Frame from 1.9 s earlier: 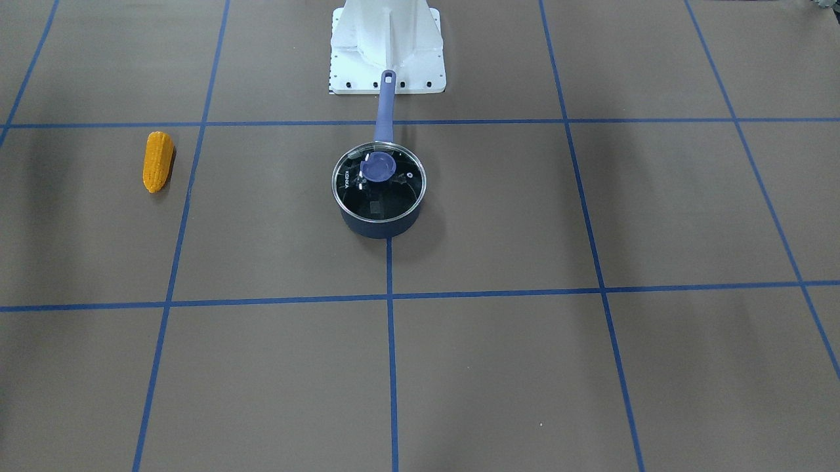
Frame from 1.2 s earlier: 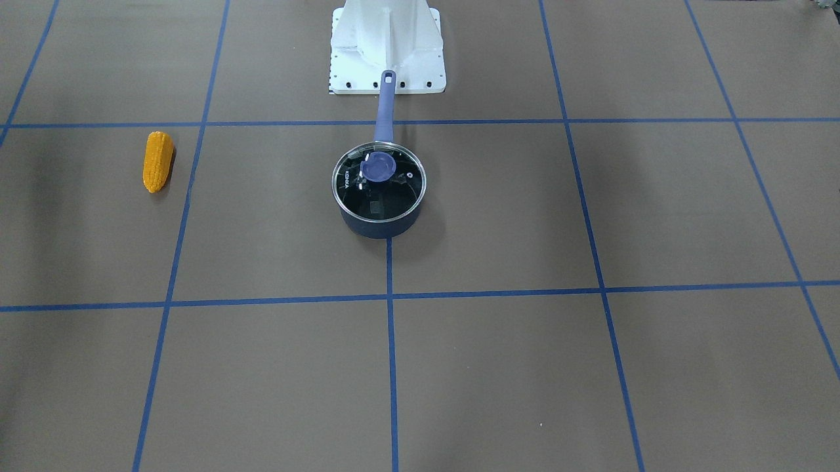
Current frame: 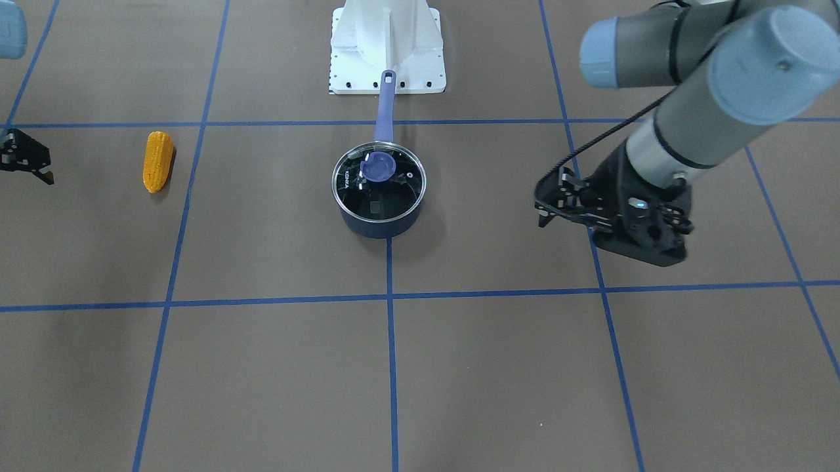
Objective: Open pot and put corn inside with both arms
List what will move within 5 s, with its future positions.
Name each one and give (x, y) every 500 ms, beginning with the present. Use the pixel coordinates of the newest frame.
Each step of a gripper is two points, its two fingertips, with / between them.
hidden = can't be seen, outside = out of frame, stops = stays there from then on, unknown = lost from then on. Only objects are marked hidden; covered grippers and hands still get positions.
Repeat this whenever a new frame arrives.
robot's left gripper: (604, 241)/(544, 223) (500, 218)/(444, 197) (452, 199)/(401, 175) (427, 183)/(381, 157) (419, 177)/(375, 149) (417, 175)/(374, 147) (408, 166)/(368, 139) (404, 162)/(365, 136) (399, 169)/(361, 142) (392, 174)/(354, 148) (392, 176)/(354, 150)
robot's right gripper: (50, 179)/outside (122, 148)/(69, 159) (146, 143)/(95, 151) (159, 148)/(111, 156) (162, 152)/(116, 160) (171, 149)/(127, 156) (173, 148)/(135, 155) (175, 147)/(143, 153) (171, 150)/(152, 153) stops

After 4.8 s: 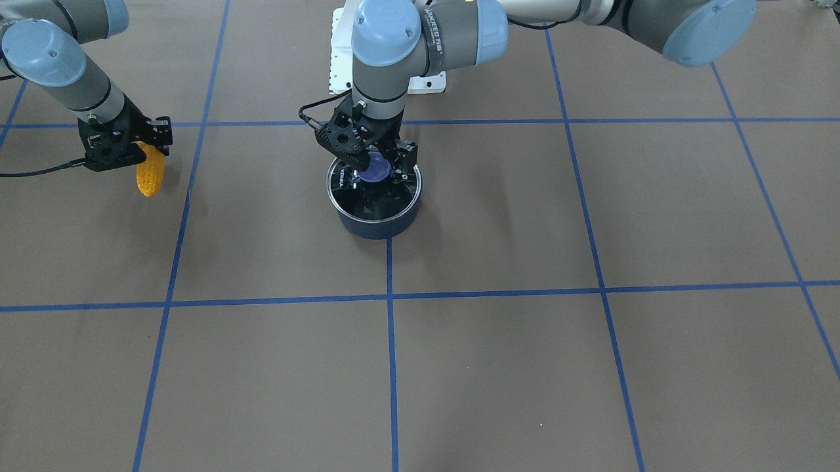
yellow corn cob: (151, 167) (164, 170) (176, 174) (199, 176) (230, 177) (283, 177) (351, 176) (373, 186) (382, 191) stops
glass lid with blue knob: (374, 181) (374, 181) (374, 182) (378, 184) (384, 188) (432, 202) (506, 223) (591, 237) (638, 242) (653, 241) (650, 241)
robot's left gripper: (392, 175)/(353, 149) (392, 178)/(356, 154) (392, 181)/(358, 159) (385, 181)/(357, 165) (391, 185)/(362, 168) (441, 198)/(409, 180) (525, 223)/(492, 202) (615, 241)/(582, 220) (671, 239)/(639, 221) (675, 243)/(648, 225) (673, 244)/(646, 226)
robot's right gripper: (167, 153)/(147, 156) (173, 156)/(153, 160) (187, 160)/(167, 165) (215, 162)/(193, 167) (241, 162)/(219, 168) (292, 162)/(271, 170) (359, 160)/(339, 171) (387, 147)/(349, 167) (389, 140)/(344, 164) (379, 145)/(331, 170) (375, 148)/(327, 173)

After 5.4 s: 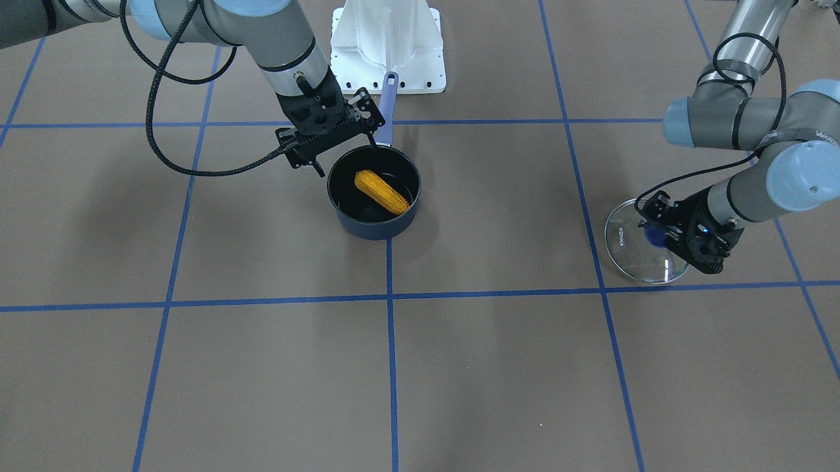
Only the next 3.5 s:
robot's left gripper: (668, 244)/(642, 226) (676, 250)/(638, 223) (790, 265)/(739, 241) outside outside outside outside outside
robot's right gripper: (373, 151)/(325, 175) (371, 153)/(322, 177) (311, 189)/(255, 207) (198, 238)/(133, 247) (19, 270)/outside outside outside outside

